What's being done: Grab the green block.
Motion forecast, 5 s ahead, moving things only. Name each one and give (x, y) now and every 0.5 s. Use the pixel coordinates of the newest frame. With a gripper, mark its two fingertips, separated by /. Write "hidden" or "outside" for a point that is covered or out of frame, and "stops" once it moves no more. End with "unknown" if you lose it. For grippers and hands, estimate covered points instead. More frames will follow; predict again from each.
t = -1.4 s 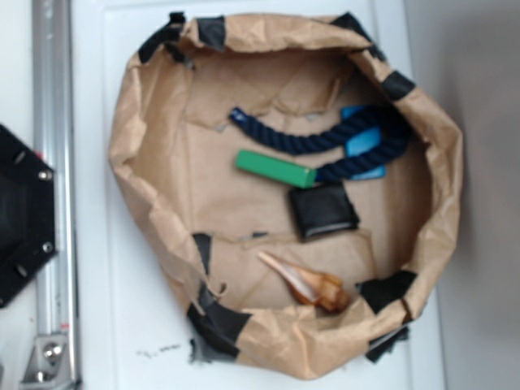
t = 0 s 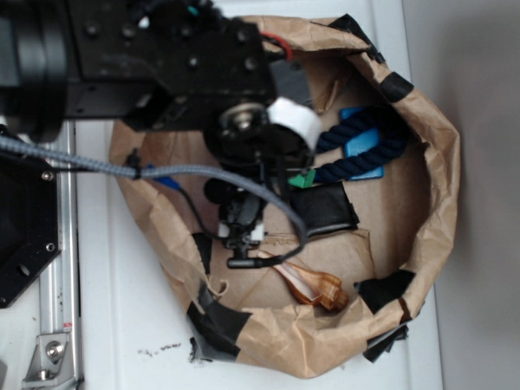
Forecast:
black leather wallet: (323, 210) (324, 211) (328, 214) (328, 214) (328, 214) (328, 214) (328, 214) (335, 209) stops
light blue sponge: (362, 143) (364, 142) (375, 140) (371, 141) stops
black robot gripper: (248, 207)/(260, 110) (252, 213)/(269, 127) (292, 203)/(305, 130) (279, 206)/(295, 123) (272, 199)/(290, 110) (266, 195)/(286, 102) (276, 199)/(292, 126) (293, 192)/(305, 129) (276, 207)/(291, 118) (288, 183)/(304, 91) (275, 191)/(292, 97)

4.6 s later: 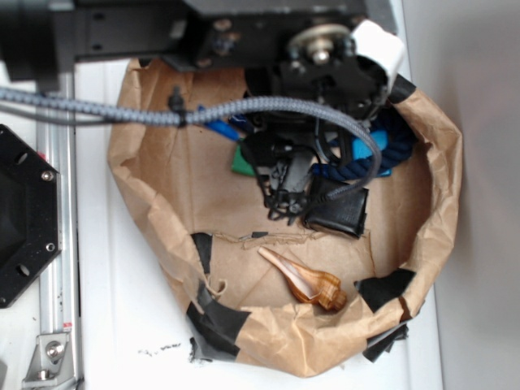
green block: (270, 166) (270, 166) (270, 166) (272, 162) (271, 164) (257, 177) (244, 189) (234, 191) (225, 186) (225, 187) (223, 192)
black robot gripper: (291, 179)/(307, 85) (277, 191)/(294, 101) (286, 193)/(302, 120) (285, 186)/(297, 136) (281, 187)/(292, 146) (272, 209)/(288, 156) (264, 231)/(284, 167) (251, 221)/(285, 149) (236, 191)/(288, 114) (205, 189)/(269, 137) (195, 199)/(256, 154)

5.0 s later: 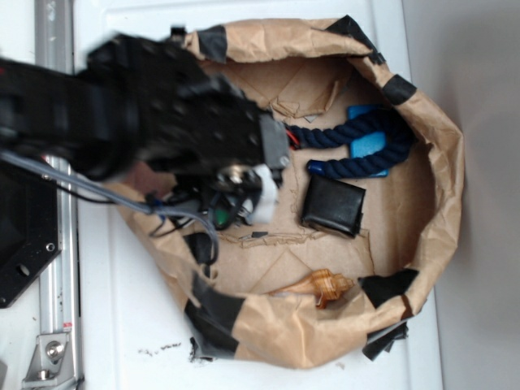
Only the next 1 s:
black robot gripper: (195, 199)/(256, 154) (229, 196)/(283, 148) (248, 195)/(297, 138)

